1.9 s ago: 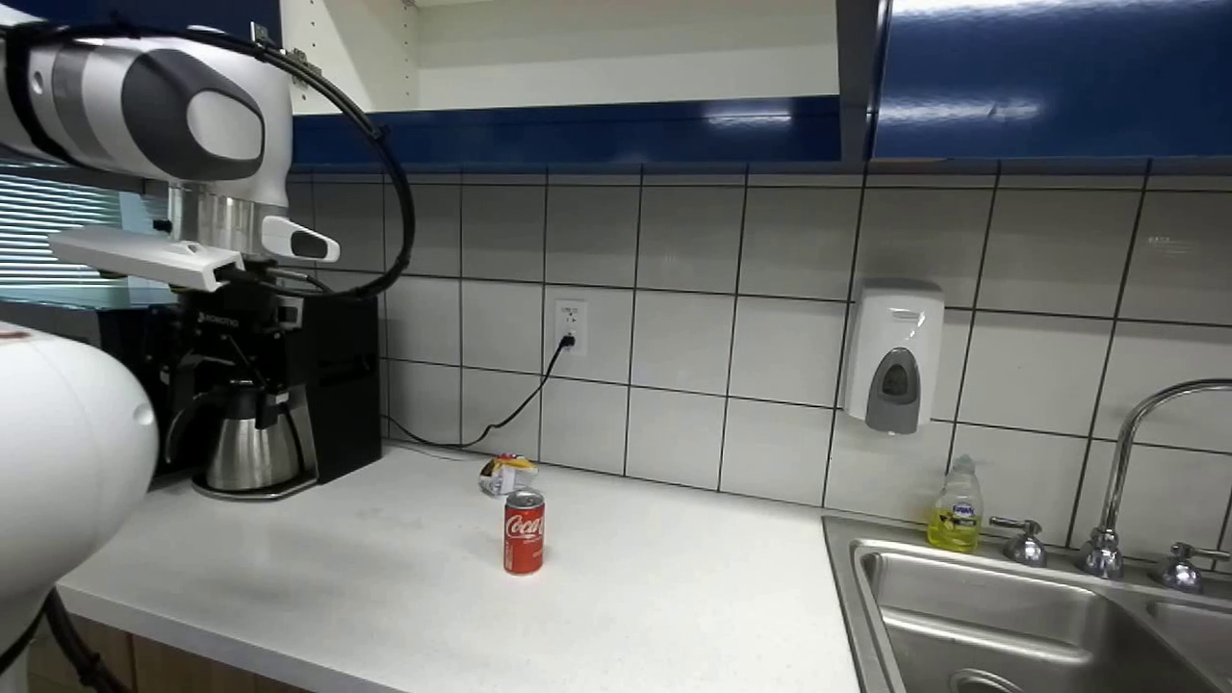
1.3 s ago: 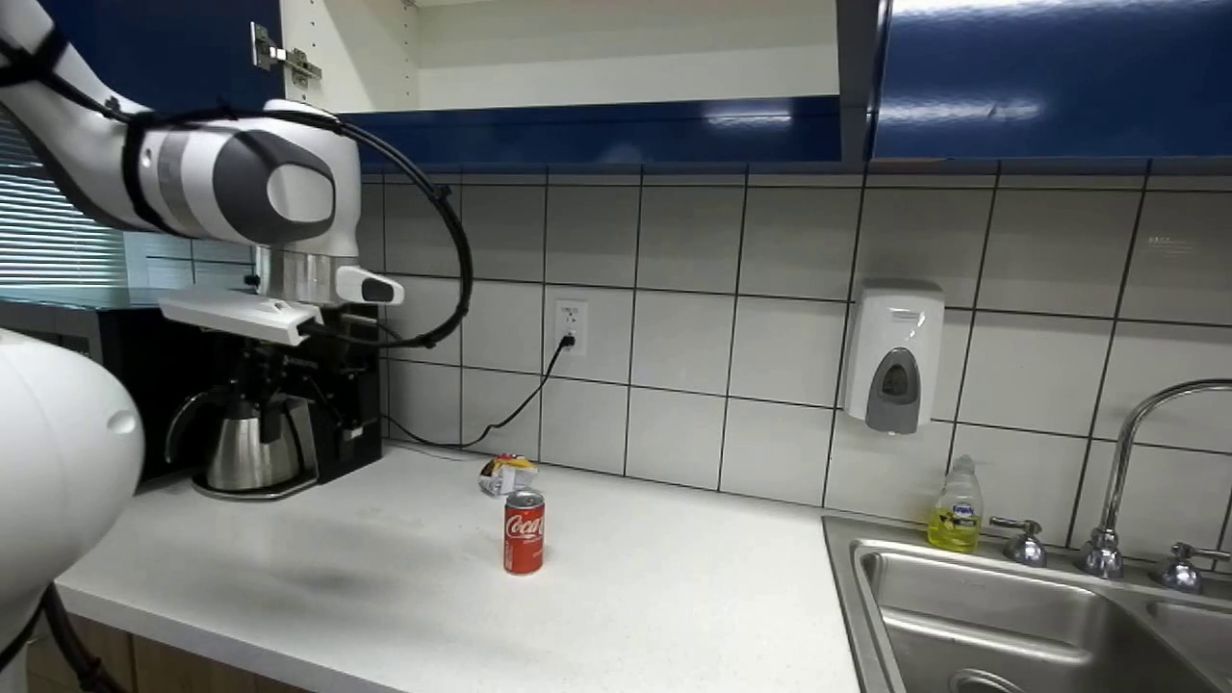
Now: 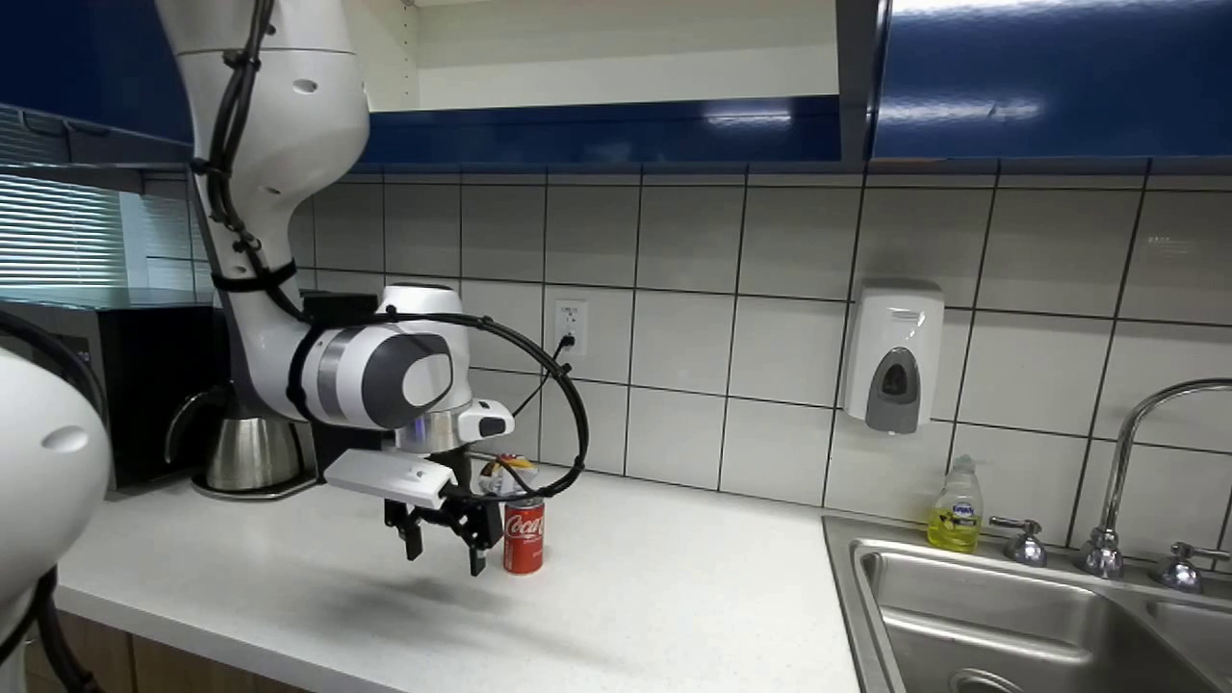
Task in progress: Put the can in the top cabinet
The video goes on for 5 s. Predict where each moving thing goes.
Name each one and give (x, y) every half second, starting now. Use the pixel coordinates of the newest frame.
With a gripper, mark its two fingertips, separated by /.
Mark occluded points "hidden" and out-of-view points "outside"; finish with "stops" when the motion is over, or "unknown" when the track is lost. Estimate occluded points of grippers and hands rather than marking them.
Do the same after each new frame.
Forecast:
red Coca-Cola can: (524, 531) (524, 531) (524, 531) (524, 531) (524, 531) (524, 531) (524, 531) (524, 531) (522, 530) (507, 520) (487, 506)
gripper: (477, 569)/(416, 557) (516, 558)/(458, 549) (530, 539)/(475, 532) (530, 534)/(477, 528) (534, 533)/(482, 526) (540, 532)/(489, 525) (544, 531)/(494, 523) (544, 530)/(494, 522) (537, 531)/(504, 526) (530, 527)/(497, 523) (503, 507)/(469, 504)

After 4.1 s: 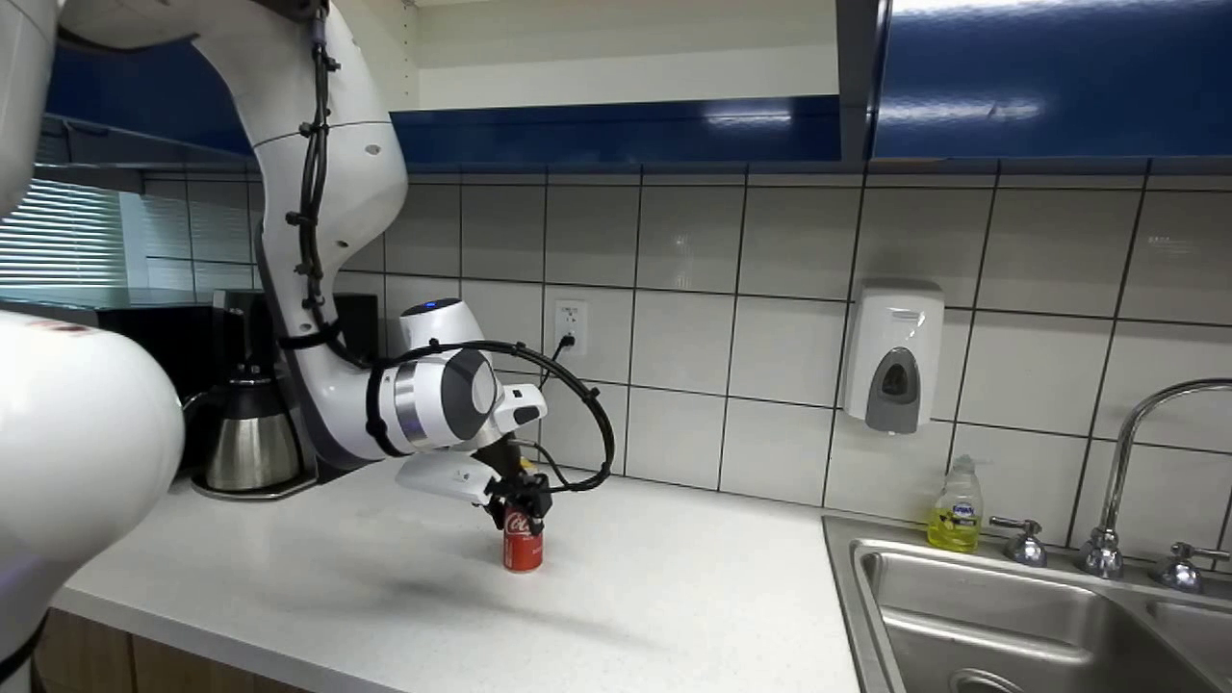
red Coca-Cola can: (522, 529) (502, 516) (479, 499) (447, 457) (377, 404) (346, 344) (321, 283) (327, 204) (335, 125) (362, 79) (384, 53)
gripper: (537, 530)/(503, 526) (525, 526)/(491, 522) (495, 498)/(461, 495) (466, 457)/(431, 456) (398, 399)/(362, 398) (351, 353)/(312, 352) (343, 276)/(302, 280) (342, 196)/(300, 202) (356, 115)/(315, 122) (383, 71)/(343, 78) (404, 45)/(367, 52)

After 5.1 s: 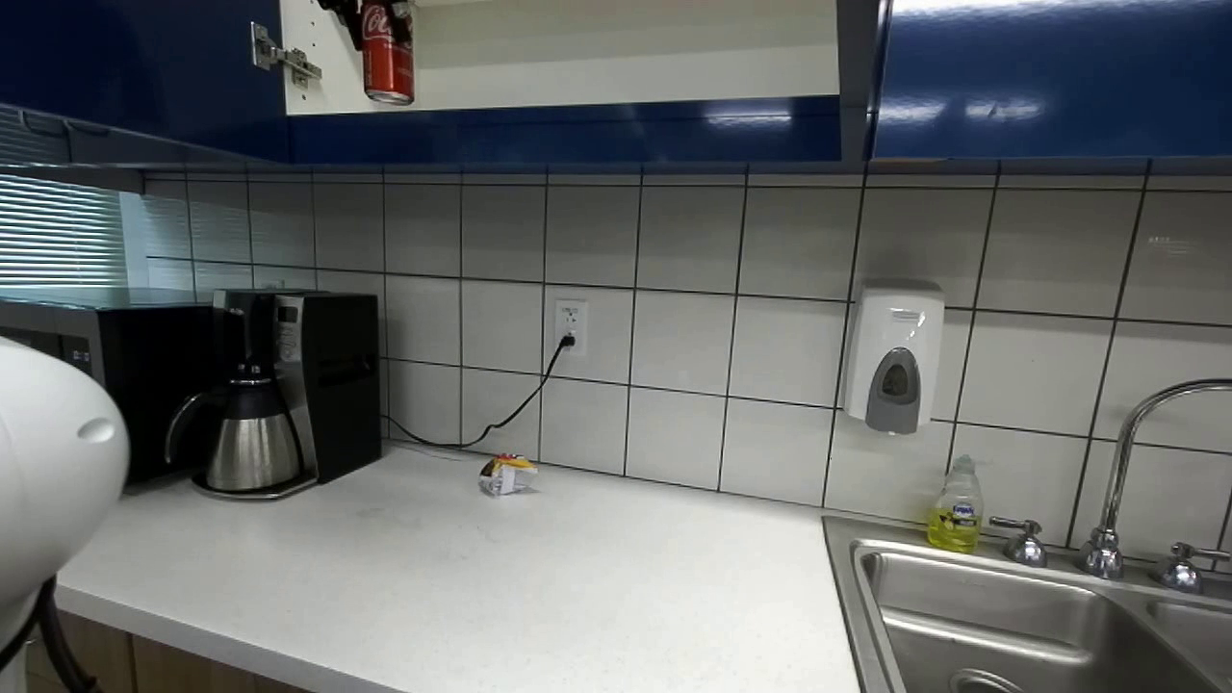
red Coca-Cola can: (387, 50) (407, 36) (434, 44) (462, 55) (485, 66) (493, 65) (501, 68) stops
gripper: (407, 41)/(369, 49) (426, 22)/(389, 30) (453, 20)/(419, 29) (480, 42)/(447, 49) (503, 61)/(472, 68) (512, 58)/(481, 66) (517, 59)/(486, 67) (523, 68)/(493, 76) (531, 64)/(487, 76) (522, 58)/(476, 67) (494, 34)/(446, 42)

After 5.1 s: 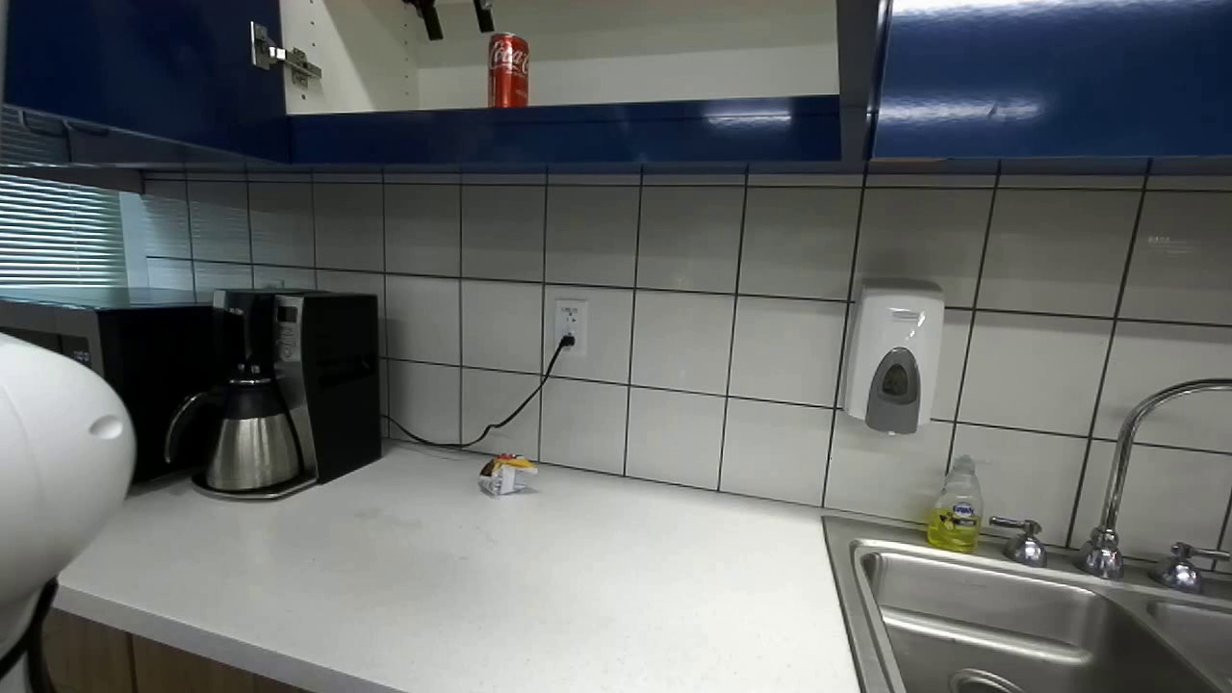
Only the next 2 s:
gripper: (489, 31)/(440, 39) (438, 16)/(383, 27) (381, 57)/(321, 66) (346, 175)/(283, 179) (334, 323)/(268, 325)

